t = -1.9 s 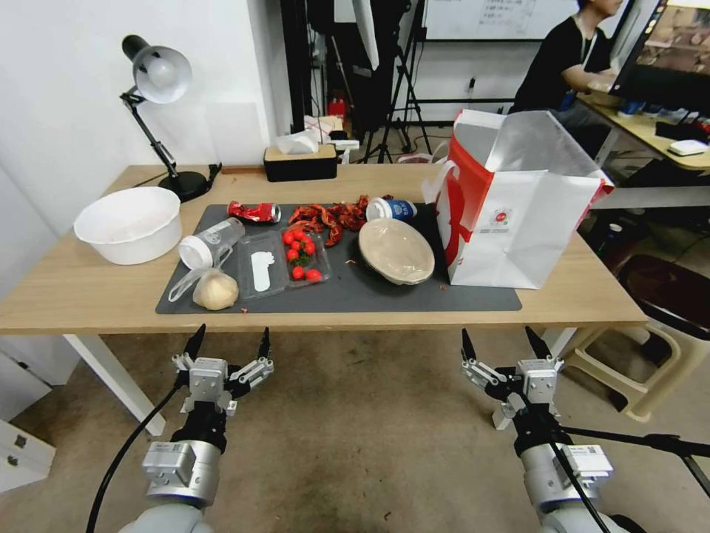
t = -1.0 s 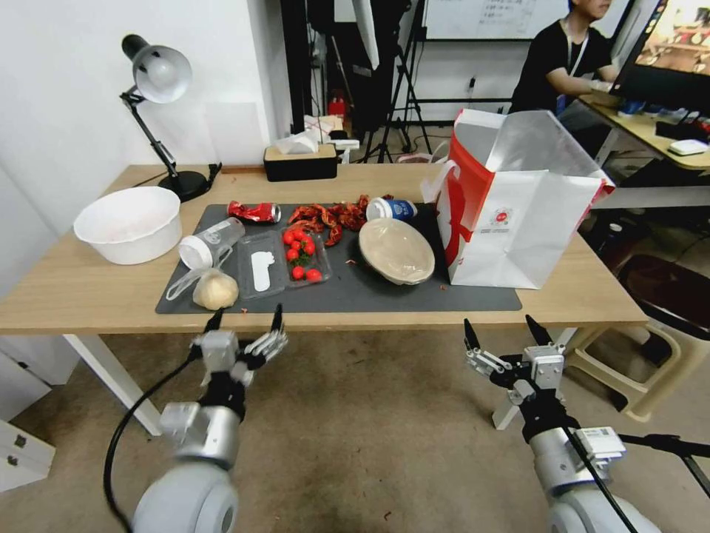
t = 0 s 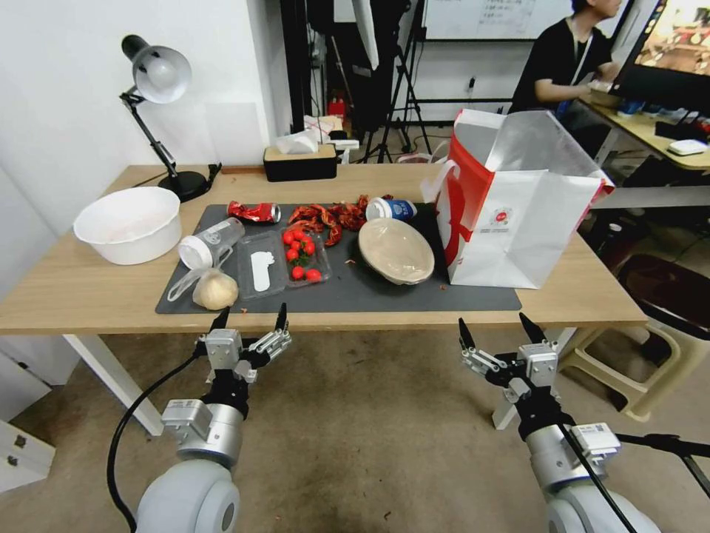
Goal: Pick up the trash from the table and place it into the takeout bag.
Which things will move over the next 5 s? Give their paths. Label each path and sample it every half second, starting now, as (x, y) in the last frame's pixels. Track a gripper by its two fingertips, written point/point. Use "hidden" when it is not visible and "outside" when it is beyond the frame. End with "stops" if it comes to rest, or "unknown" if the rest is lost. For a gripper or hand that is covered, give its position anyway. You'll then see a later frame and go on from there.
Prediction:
beige paper bowl: (396, 252) (396, 252) (396, 252) (396, 252) (395, 251) (392, 244) (409, 205) (476, 106) (537, 112) hidden hidden
robot's right gripper: (518, 315)/(460, 321) (500, 298)/(451, 294) (462, 293)/(431, 273) (432, 288)/(406, 261) (415, 281)/(399, 257) (409, 271)/(406, 266) (430, 233)/(430, 233) (515, 115)/(515, 115) (565, 141)/(551, 140) (575, 130)/(527, 128) (523, 160)/(465, 171)

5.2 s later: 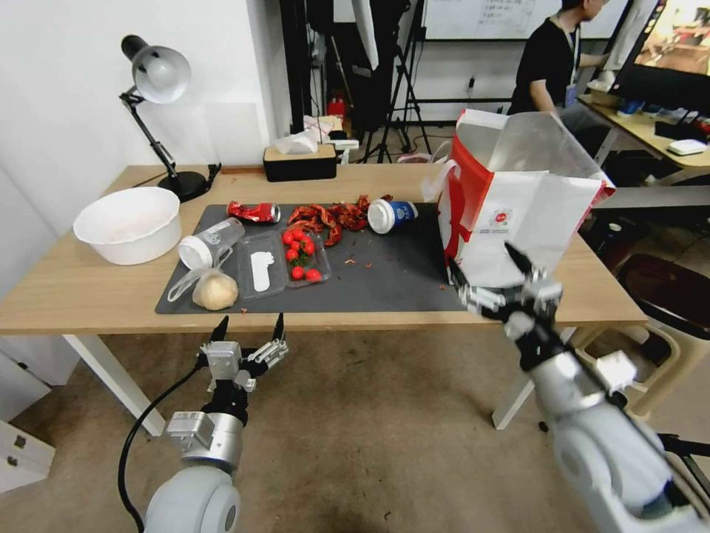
robot's left gripper: (231, 317)/(283, 314) (230, 322)/(281, 319) (230, 330)/(281, 328) stops
robot's right gripper: (508, 192)/(452, 206) (505, 287)/(451, 300) (496, 322)/(445, 332) (458, 287)/(409, 299) (425, 252)/(378, 257) (425, 247)/(378, 248) (419, 238)/(374, 234) (421, 228)/(378, 225) (415, 221)/(375, 220) (413, 214)/(374, 217) (410, 208)/(372, 213)

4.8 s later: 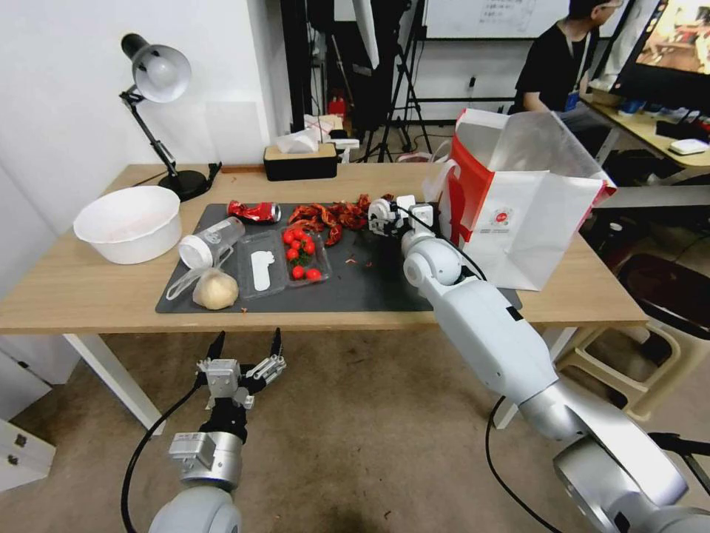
blue paper cup with white lid: (392, 214) (392, 214) (388, 214) (386, 212) (387, 209) (387, 200) (388, 183) (430, 160) (499, 131) (505, 134) hidden
robot's right gripper: (411, 210)/(373, 215) (405, 209)/(367, 215) (405, 213)/(368, 220) (398, 214)/(368, 219) (394, 212)/(372, 216) (394, 205)/(371, 209) (385, 198)/(359, 206) (482, 112)/(446, 120) (562, 97)/(524, 100) (575, 115)/(513, 118) (550, 113)/(489, 114)

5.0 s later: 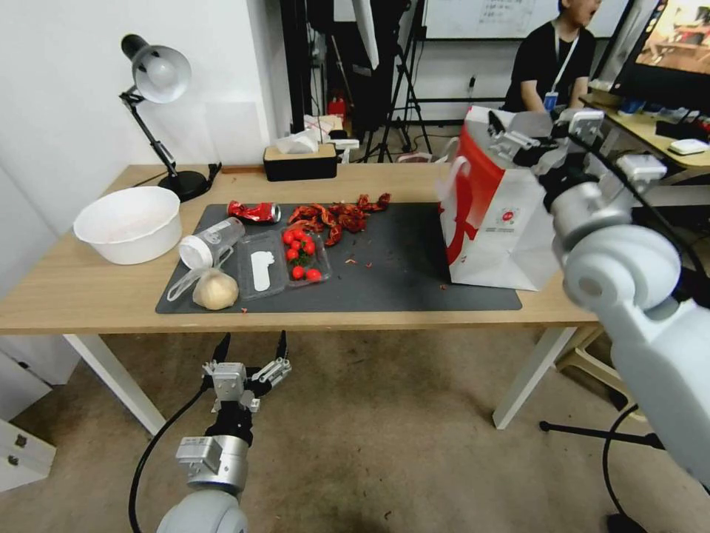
bun in clear plastic bag: (211, 286) (211, 286) (211, 286) (211, 286) (211, 286) (210, 286) (209, 286) (208, 286) (219, 262) (239, 222) (309, 180)
robot's left gripper: (232, 335)/(285, 333) (232, 333)/(284, 331) (234, 330)/(286, 328) (226, 326)/(278, 322) (192, 284)/(245, 278) (187, 286)/(238, 280) (193, 293)/(242, 285) (196, 296)/(232, 291) (211, 283)/(219, 281) (247, 237)/(249, 237) (298, 163)/(300, 163)
robot's right gripper: (550, 113)/(489, 114) (540, 207)/(474, 217) (522, 280)/(465, 287) (505, 324)/(455, 330) (502, 325)/(453, 332) (502, 322)/(452, 330) (501, 320)/(450, 328) (502, 320)/(451, 328) (497, 320)/(446, 328) (497, 309)/(447, 316) (490, 312)/(440, 320)

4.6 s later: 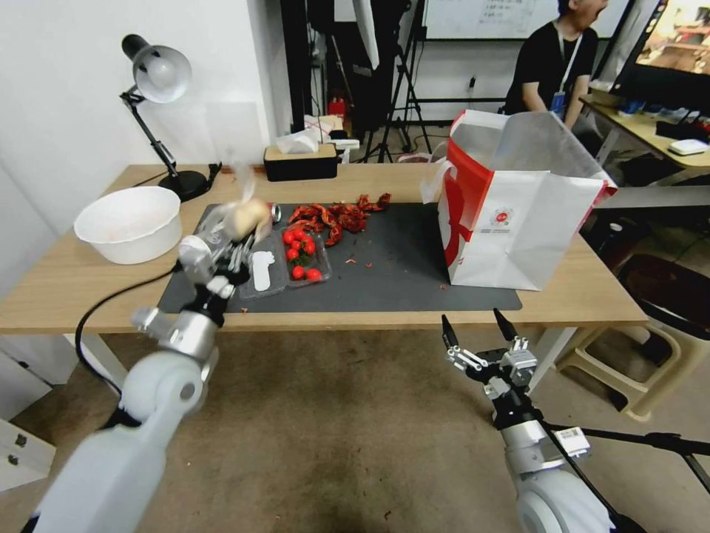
bun in clear plastic bag: (243, 214) (326, 171) (409, 129) (479, 98) (498, 116) (517, 134) hidden hidden hidden hidden hidden
robot's left gripper: (253, 224)/(255, 224) (322, 154)/(324, 154) (432, 100)/(434, 101) (479, 112)/(481, 113) (513, 125)/(515, 127) (500, 134)/(517, 153) (485, 123)/(517, 157) (474, 113)/(511, 141) (374, 119)/(423, 130) (279, 173)/(330, 177) (237, 227)/(290, 227)
robot's right gripper: (493, 310)/(444, 317) (490, 311)/(439, 319) (489, 314)/(438, 323) (481, 312)/(431, 323) (480, 319)/(430, 330) (479, 324)/(430, 334) (477, 320)/(428, 330) stops

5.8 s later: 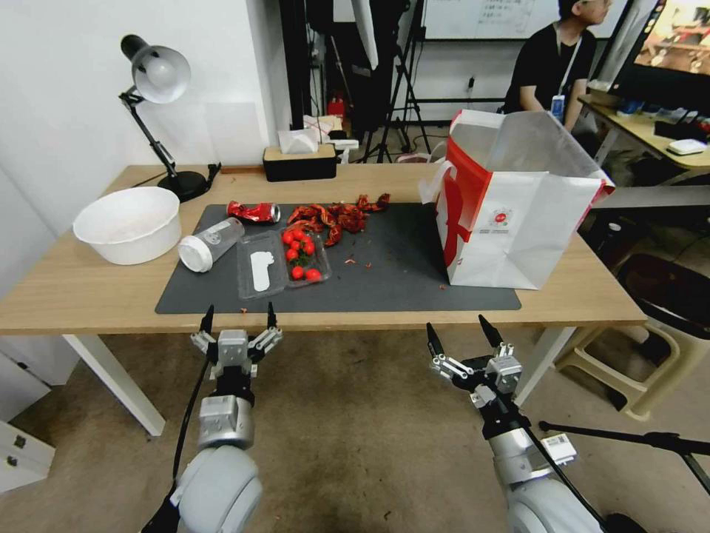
clear plastic cup with white lid: (210, 244) (210, 244) (210, 244) (210, 244) (210, 244) (210, 243) (210, 241) (211, 239) (219, 235) (227, 224) (230, 212)
robot's left gripper: (224, 287)/(278, 285) (214, 319)/(270, 315) (211, 326)/(266, 322) (191, 255)/(241, 255) (178, 254)/(225, 254) (178, 249)/(223, 249) (173, 248)/(216, 247) (179, 246)/(216, 246) (194, 248)/(209, 248) (203, 244)/(206, 244) (219, 199)/(222, 199)

